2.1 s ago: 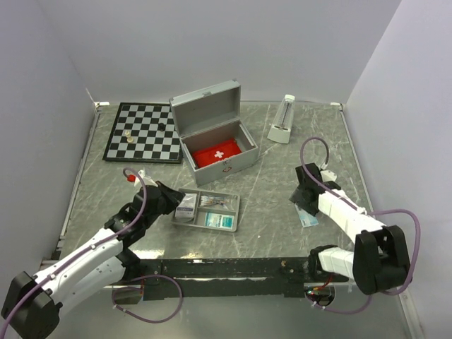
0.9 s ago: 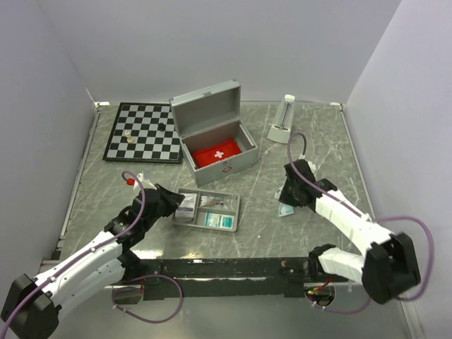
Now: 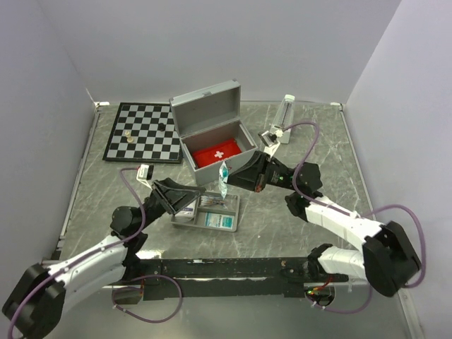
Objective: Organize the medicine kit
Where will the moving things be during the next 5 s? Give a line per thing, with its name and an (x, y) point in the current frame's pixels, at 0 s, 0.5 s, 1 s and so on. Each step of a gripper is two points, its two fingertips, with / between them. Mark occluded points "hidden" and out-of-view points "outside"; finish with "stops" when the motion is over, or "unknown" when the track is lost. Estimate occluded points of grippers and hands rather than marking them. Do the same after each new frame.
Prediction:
teal and white packet: (224, 180) (219, 188) (218, 191) (219, 191) (219, 191) (221, 187) (224, 179) (223, 200) (220, 214) (219, 216) (218, 219)
robot's left gripper: (205, 188)/(201, 191) (214, 189)/(209, 190) (221, 194)/(217, 193) (219, 196)/(213, 196) (224, 194)/(218, 195) (219, 198)/(219, 198) (213, 195)/(213, 195) (214, 206)/(214, 206) (210, 216)/(210, 217) (208, 212)/(210, 214) (204, 203)/(213, 210)
robot's right gripper: (223, 179)/(223, 179) (219, 187)/(219, 187) (218, 190)/(218, 190) (219, 190)/(219, 190) (219, 190)/(219, 190) (220, 192)/(219, 191) (231, 178)/(237, 169) (248, 193)/(259, 187) (250, 197)/(261, 191) (250, 200)/(261, 195) (249, 201)/(259, 196)

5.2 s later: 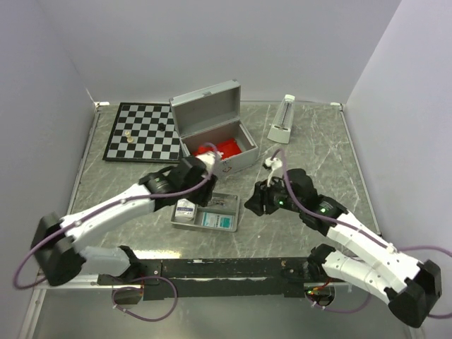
teal and white packet: (218, 221) (218, 221) (218, 221) (218, 221) (218, 221) (218, 221) (217, 221) (217, 213) (216, 185) (215, 165) (217, 160)
gray compartment tray: (206, 210) (206, 210) (206, 210) (206, 210) (206, 210) (206, 210) (206, 209) (205, 202) (203, 173) (201, 154) (203, 149)
robot's left gripper: (198, 191)/(210, 197) (165, 190)/(175, 187) (183, 201)/(195, 199) (198, 206)/(207, 205) (192, 205)/(201, 205) (193, 207)/(200, 207) (195, 210)/(198, 210) (195, 205)/(195, 205) (188, 176)/(188, 176) (184, 157)/(184, 157) (192, 155)/(192, 155)
robot's right gripper: (244, 205)/(252, 200) (217, 210)/(227, 206) (235, 195)/(247, 194) (248, 198)/(260, 198) (251, 200)/(262, 199) (252, 201)/(263, 201) (252, 201)/(263, 200) (256, 172)/(269, 173) (260, 144)/(272, 149) (249, 139)/(259, 143) (251, 146)/(255, 148)

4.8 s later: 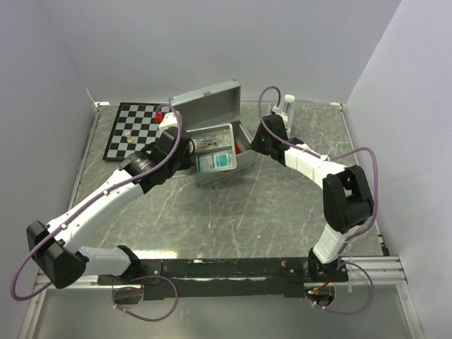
teal and white packet: (214, 161) (222, 158) (231, 147) (232, 152) (231, 156) (232, 159) (232, 160) (232, 160) (231, 161) stops
gray compartment tray: (200, 150) (208, 148) (219, 137) (219, 142) (218, 147) (218, 150) (218, 150) stops
robot's left gripper: (189, 156)/(189, 156) (197, 152)/(197, 152) (211, 140)/(211, 140) (211, 146)/(211, 146) (210, 151)/(210, 151) (211, 153)/(211, 153) (211, 154)/(211, 154) stops
robot's right gripper: (251, 145)/(256, 147) (250, 154)/(253, 155) (255, 164)/(266, 168) (270, 172)/(281, 176) (273, 177)/(285, 181) (273, 177)/(285, 182) (272, 179)/(284, 183) stops

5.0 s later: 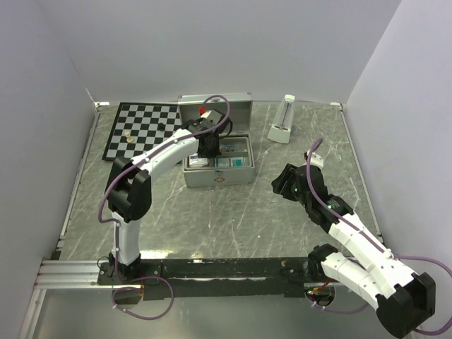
silver first aid case: (217, 140) (215, 140) (215, 140) (215, 140) (215, 140) (214, 139) (214, 142) (214, 148) (215, 153) stops
robot's left gripper: (209, 157)/(209, 157) (207, 155)/(207, 155) (203, 156)/(210, 156) (188, 134)/(208, 131) (156, 108)/(175, 100) (150, 91)/(161, 82) (179, 99)/(189, 93) (182, 114)/(191, 109) (180, 116)/(190, 111) (179, 120)/(188, 115) (172, 105)/(184, 100)
robot's right gripper: (273, 183)/(284, 187) (273, 183)/(285, 187) (273, 184)/(285, 188) (271, 183)/(283, 186) (257, 169)/(270, 173) (247, 164)/(259, 169) (245, 159)/(256, 163) (240, 156)/(250, 161) (240, 158)/(250, 163) (243, 170)/(254, 174) (239, 185)/(250, 185)

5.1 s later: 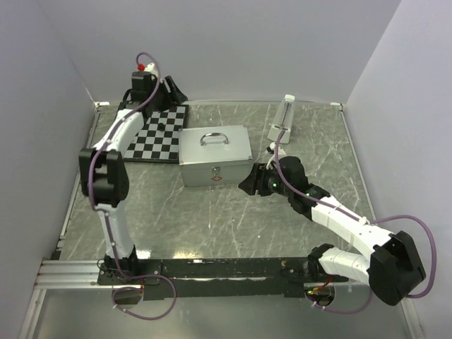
silver first aid case: (215, 155) (215, 155) (215, 168) (215, 182) (215, 183) (215, 183) (214, 182) stops
robot's left gripper: (175, 104)/(187, 99) (205, 114)/(217, 115) (206, 134)/(218, 135) (206, 151)/(218, 151) (200, 154)/(212, 152) (193, 152)/(207, 150) (181, 144)/(197, 140) (179, 160)/(194, 157) stops
robot's right gripper: (239, 185)/(250, 184) (243, 184)/(254, 183) (245, 183)/(255, 182) (239, 205)/(249, 202) (239, 199)/(249, 198) (237, 198)/(245, 194) (228, 203)/(238, 196) (220, 207)/(229, 200) (216, 205)/(223, 199) stops

